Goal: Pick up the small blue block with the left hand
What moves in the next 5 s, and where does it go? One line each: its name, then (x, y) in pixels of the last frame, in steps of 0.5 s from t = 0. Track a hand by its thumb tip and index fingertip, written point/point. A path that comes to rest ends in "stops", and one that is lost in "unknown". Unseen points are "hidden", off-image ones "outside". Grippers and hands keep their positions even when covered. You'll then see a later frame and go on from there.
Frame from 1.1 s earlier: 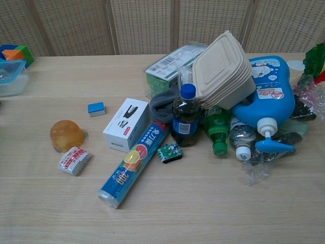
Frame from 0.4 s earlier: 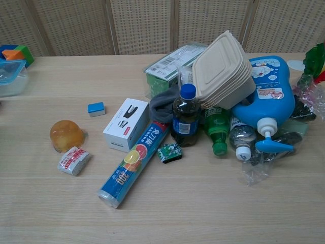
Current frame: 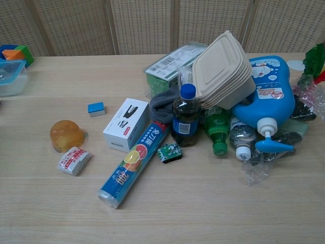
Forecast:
left robot hand: outside outside (32, 70)/(19, 63) (43, 70)/(31, 59) (43, 77)/(50, 55) (55, 88)/(58, 71) (68, 100)/(71, 84) (81, 104)/(84, 90) (89, 108)/(91, 94) (93, 113)/(93, 97) (97, 115)/(96, 101)

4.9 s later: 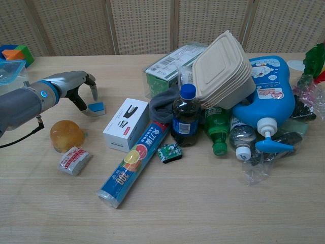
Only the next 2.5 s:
small blue block: (96, 109) (96, 110) (96, 108) (94, 73) (85, 18) hidden
left robot hand: (96, 115)/(96, 100) (100, 116)/(98, 104) (100, 113)/(97, 102) (98, 78)/(95, 66) (89, 24)/(85, 10) outside

